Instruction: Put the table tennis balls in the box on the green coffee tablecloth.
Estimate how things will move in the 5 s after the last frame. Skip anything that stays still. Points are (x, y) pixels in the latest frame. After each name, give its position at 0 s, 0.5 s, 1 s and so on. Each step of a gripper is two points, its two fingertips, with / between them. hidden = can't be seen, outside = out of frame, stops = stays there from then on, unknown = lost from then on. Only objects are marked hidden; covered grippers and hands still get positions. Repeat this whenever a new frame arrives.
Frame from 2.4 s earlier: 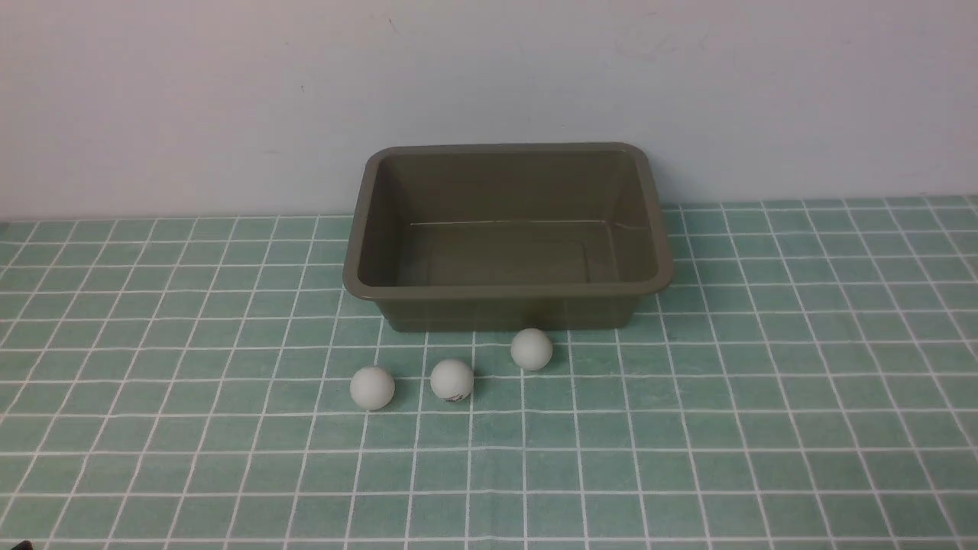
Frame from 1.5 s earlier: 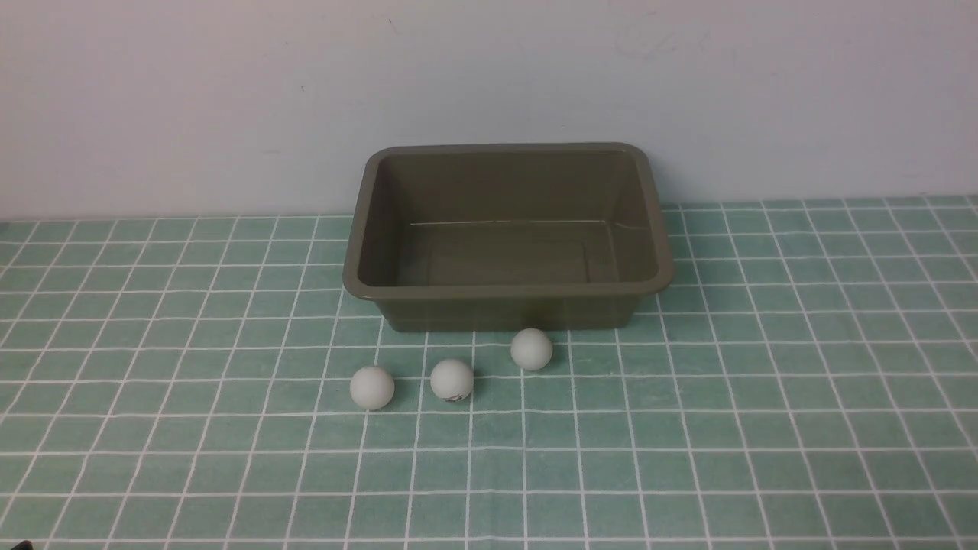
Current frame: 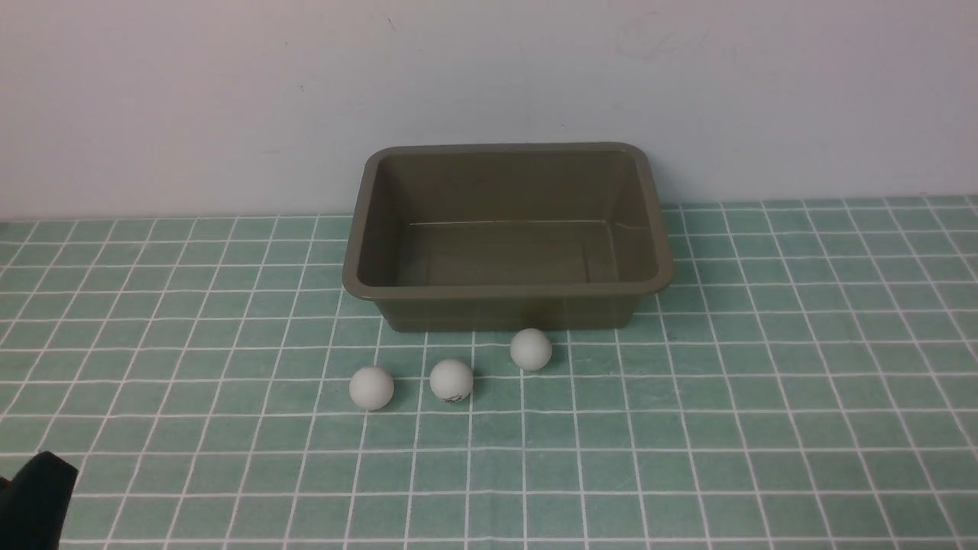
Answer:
white table tennis ball: (371, 388) (371, 388) (371, 388) (371, 388) (371, 388) (371, 388) hidden hidden hidden (416, 257) hidden
robot's left gripper: outside/(41, 436) (138, 356)/(198, 366) (284, 324)/(319, 351) (308, 340)/(343, 364) (330, 353)/(364, 372) (359, 364)/(392, 388) (370, 373)/(394, 391) (392, 282)/(416, 305) (397, 226)/(425, 256) (376, 173)/(415, 205) (399, 341)/(438, 381)

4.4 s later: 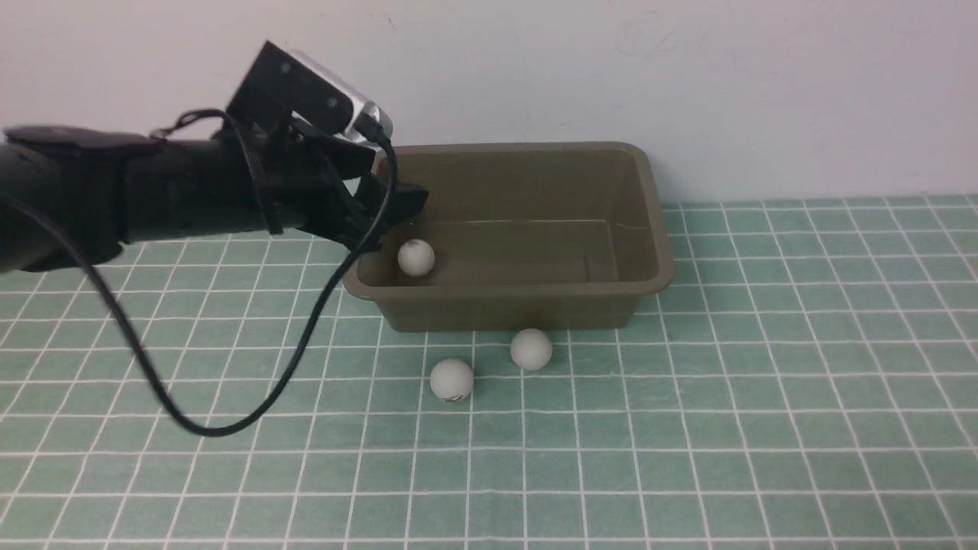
white table tennis ball: (416, 257) hidden hidden hidden (416, 220) hidden hidden hidden hidden hidden (416, 220)
white table tennis ball: (451, 380) (451, 380) (451, 380) hidden hidden (469, 246) (474, 214) hidden (452, 263) hidden hidden
robot's left gripper: (379, 163)/(421, 196) (393, 326)/(426, 367) (423, 360)/(472, 378) (442, 361)/(488, 376) (450, 369)/(483, 381) (456, 248)/(492, 266) (467, 202)/(501, 216) (455, 216)/(508, 241) (429, 213)/(489, 247) (470, 334)/(517, 355) (455, 373)/(491, 390)

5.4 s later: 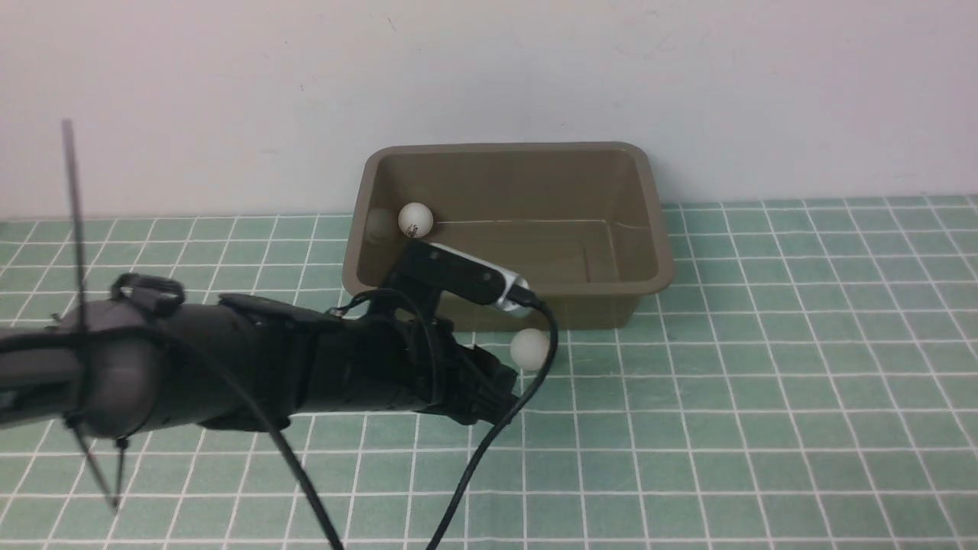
white table tennis ball: (530, 348) (530, 348) hidden (530, 348) hidden (661, 372) (691, 363) (700, 363) stops
robot's left gripper: (479, 367)/(511, 383) (507, 348)/(559, 374) (502, 343)/(555, 367) (517, 350)/(564, 371) (641, 348)/(641, 348) (642, 397)/(642, 397) (534, 217)/(534, 217) (263, 113)/(263, 113) (143, 76)/(143, 76) (147, 135)/(147, 135) (147, 135)/(147, 135)

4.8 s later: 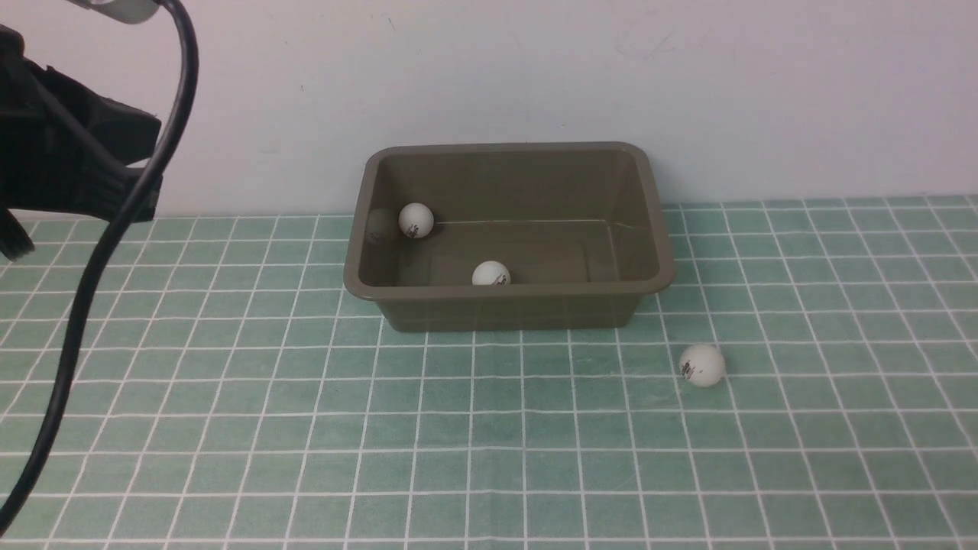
white table tennis ball: (703, 365) (703, 365) (703, 365) (703, 365) (703, 365) (703, 365) (703, 365) (719, 314) (650, 225) (578, 216) (544, 235)
robot's left gripper: (147, 135)/(147, 135) (152, 134)/(152, 134) (183, 150)/(183, 150) (233, 165)/(233, 165) (246, 170)/(246, 170) (250, 168)/(250, 168) (250, 168)/(250, 168) (250, 169)/(250, 169) (250, 188)/(250, 188) (250, 202)/(250, 202) (250, 206)/(250, 206)
robot's right gripper: outside outside (976, 417)/outside (802, 301)/(858, 290) (726, 313)/(770, 302) (675, 346)/(716, 327) (672, 365)/(711, 347) (699, 360)/(728, 346) (625, 185)/(654, 175) (563, 202)/(601, 192) outside

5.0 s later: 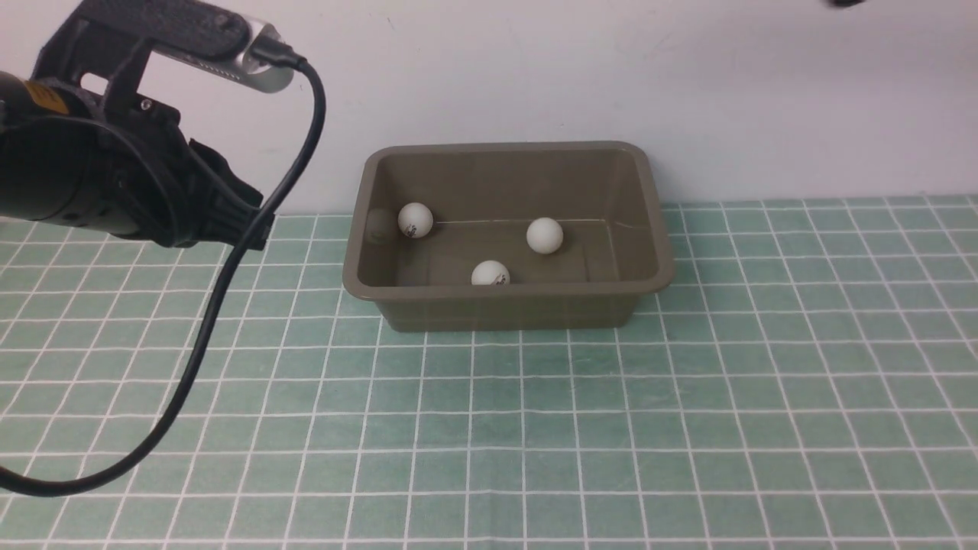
white table tennis ball: (544, 235) (513, 222) (512, 222) (533, 223) (562, 218) (567, 218) (555, 221) (543, 223) (533, 225) (539, 225) (542, 225)
robot's left gripper: (250, 206)/(250, 206) (250, 206)/(250, 206) (250, 206)/(250, 206) (251, 206)/(251, 206) (256, 206)/(256, 206) (259, 206)/(259, 206) (263, 207)/(263, 207) (272, 205)/(272, 205) (283, 212)/(283, 212) (284, 213)/(284, 213) (316, 204)/(316, 204)
robot's right gripper: outside (973, 79)/outside (961, 431)/outside (930, 530)/outside (931, 530)/outside (927, 548)/outside outside/(952, 534) outside/(969, 519) outside outside outside

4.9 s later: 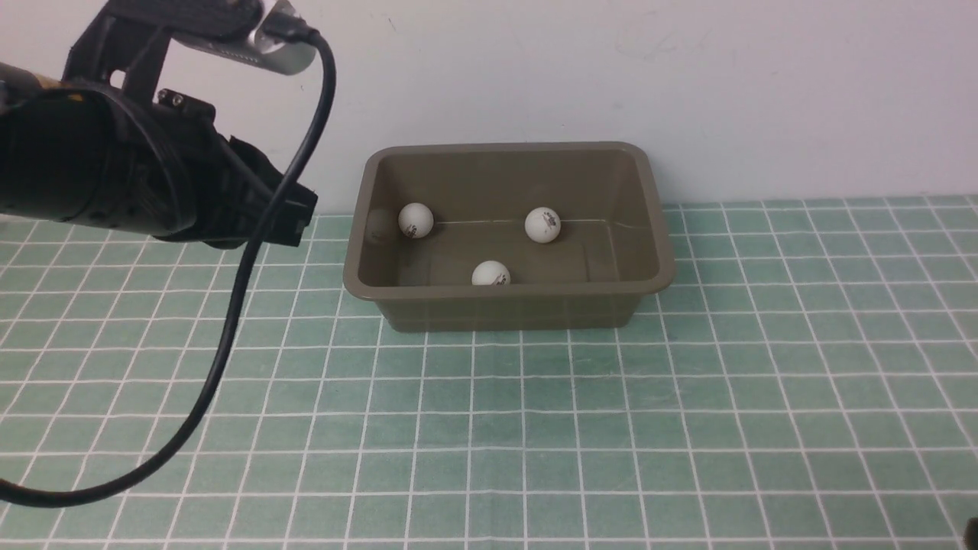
robot's left gripper: (304, 209)/(304, 209) (329, 155)/(329, 155) (287, 139)/(287, 139) (55, 230)/(55, 230) (73, 425)/(73, 425) (26, 548)/(26, 548) outside stops

